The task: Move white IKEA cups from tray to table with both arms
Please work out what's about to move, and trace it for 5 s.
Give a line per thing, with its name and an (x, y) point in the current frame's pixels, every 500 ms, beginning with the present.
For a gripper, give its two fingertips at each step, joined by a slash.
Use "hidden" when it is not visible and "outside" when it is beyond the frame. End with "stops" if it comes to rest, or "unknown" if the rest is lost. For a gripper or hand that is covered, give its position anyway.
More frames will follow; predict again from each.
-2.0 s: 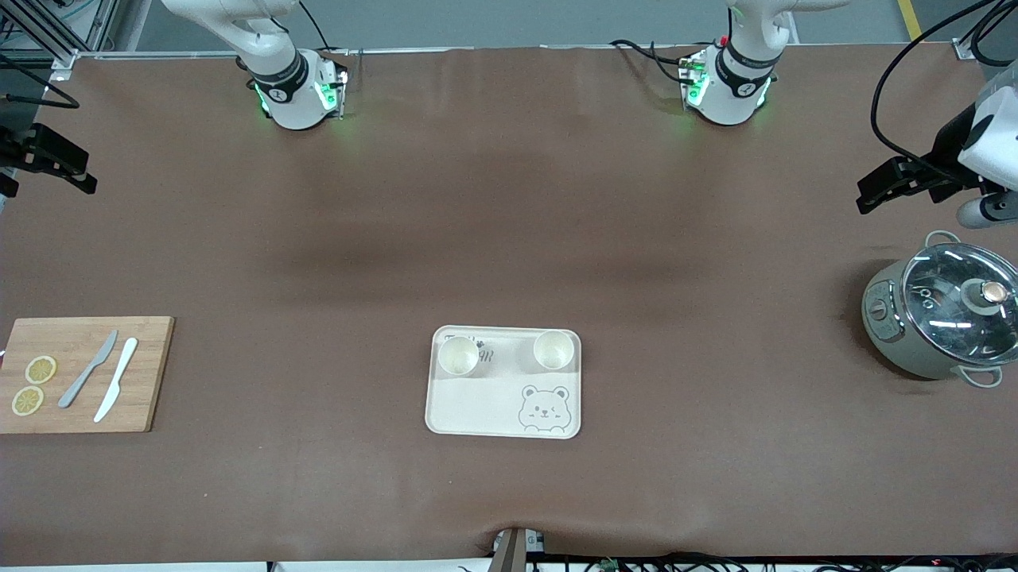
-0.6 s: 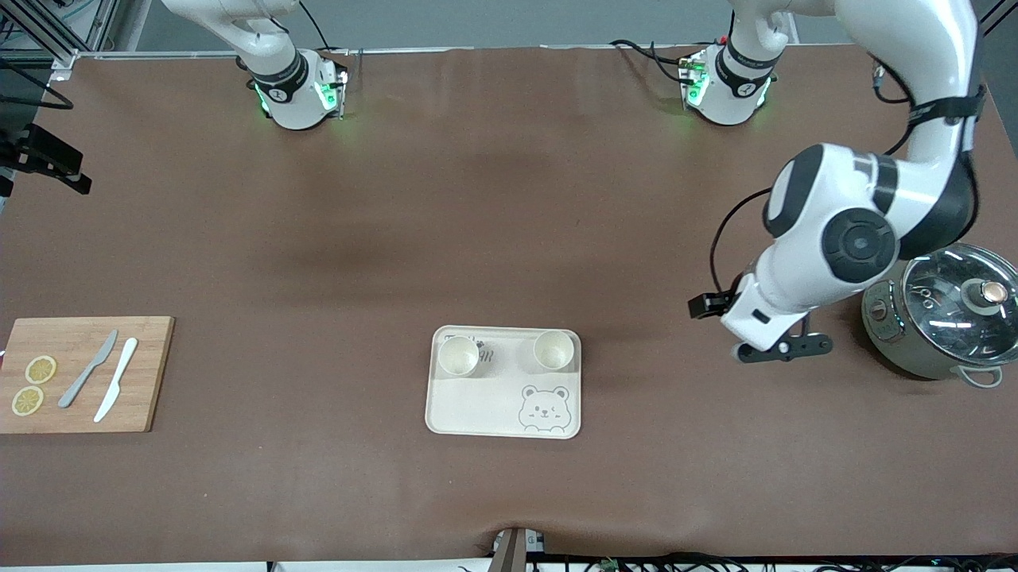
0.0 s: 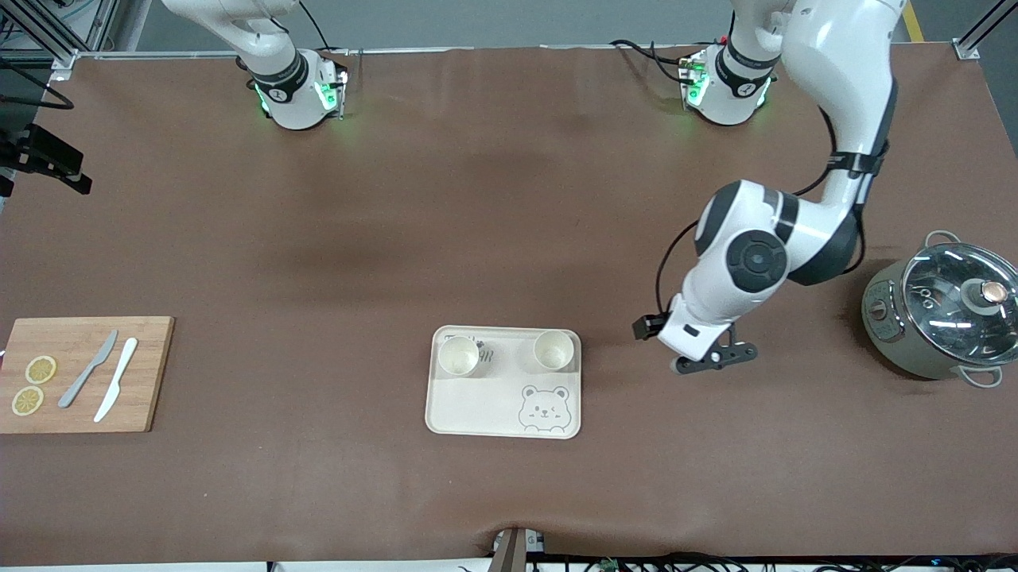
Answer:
white cup: (553, 350) (553, 350) (553, 350) (552, 349) (548, 350) (563, 363) (632, 374) (721, 368) (758, 360) (763, 353) (761, 347)
robot's left gripper: (647, 333)/(693, 324) (593, 339)/(633, 328) (555, 349)/(584, 342) (552, 346)/(570, 342) (560, 346)/(562, 346) (574, 364)/(575, 364) (651, 374)/(653, 373) (739, 366)/(741, 365) (774, 355)/(776, 355) (779, 344)/(781, 344) (772, 343)/(777, 342)
robot's right gripper: (14, 191)/(87, 188) (16, 191)/(90, 188) (16, 191)/(89, 188) (17, 191)/(90, 188) (10, 190)/(83, 188) (9, 191)/(82, 189) (8, 209)/(80, 208) (61, 245)/(125, 242) (156, 296)/(210, 292) (292, 326)/(337, 337) (358, 341)/(397, 359)

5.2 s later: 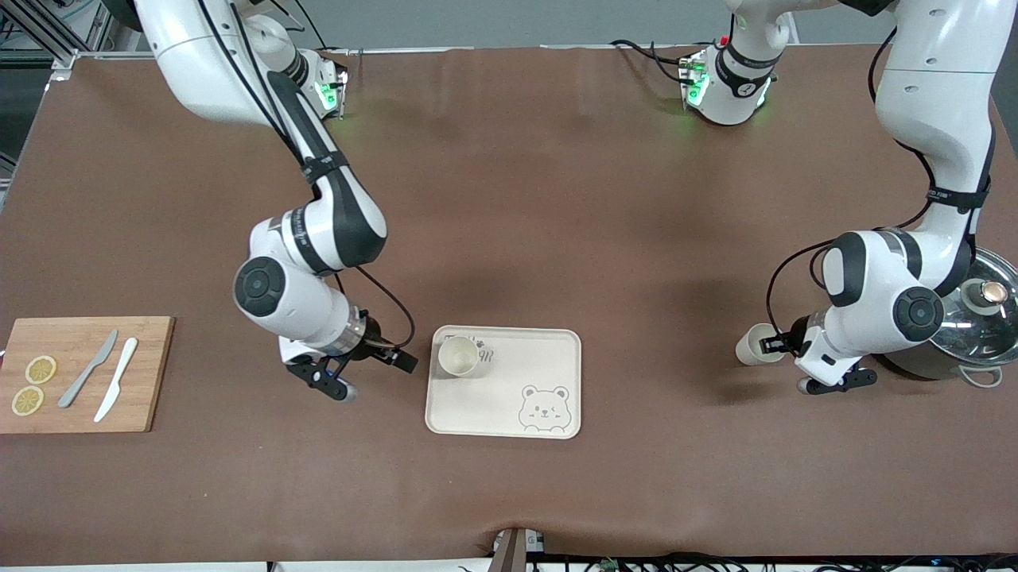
white cup: (460, 356) (460, 356) (460, 356) (458, 359) (416, 358) (316, 344) (250, 333) (235, 333) stops
robot's left gripper: (766, 345)/(782, 342) (773, 362)/(816, 354) (807, 367)/(854, 357) (847, 366)/(901, 356) (873, 356)/(933, 344) (890, 333)/(953, 321) (900, 310)/(966, 298) (880, 279)/(946, 269) (864, 264)/(930, 255) (842, 209)/(906, 203) (833, 197)/(898, 191)
robot's right gripper: (374, 346)/(411, 365) (414, 339)/(448, 356) (430, 347)/(453, 359) (446, 354)/(448, 354) (416, 353)/(417, 354) (290, 339)/(292, 339) (205, 335)/(206, 335) (208, 333)/(209, 333) (194, 338)/(215, 335) (104, 359)/(155, 348) (59, 334)/(120, 320)

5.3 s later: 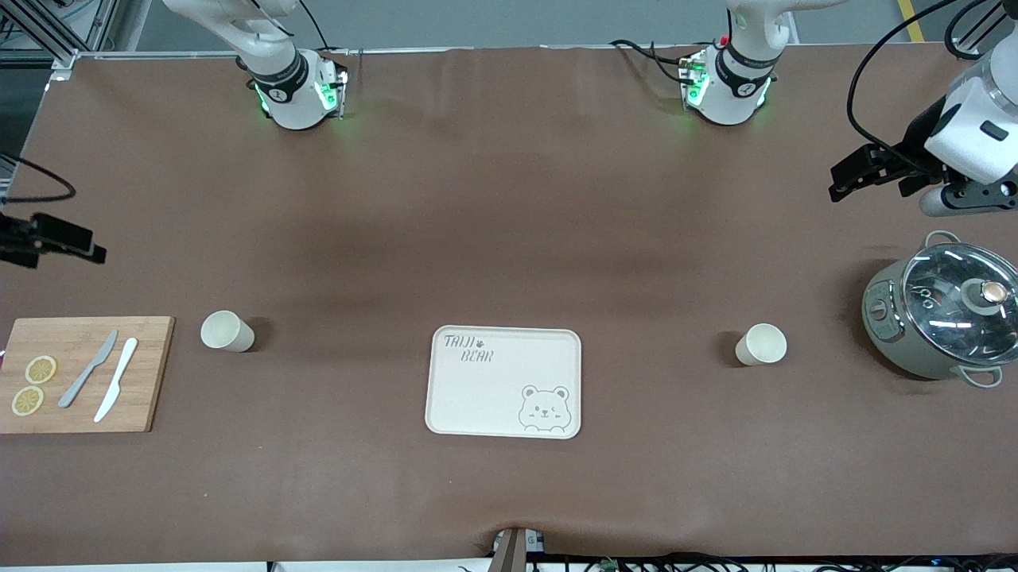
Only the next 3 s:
robot's right gripper: (39, 263)/(102, 258) (32, 205)/(100, 203) (20, 204)/(87, 204) (25, 205)/(93, 204) (25, 205)/(93, 205) (33, 213)/(100, 212) (9, 210)/(81, 211)

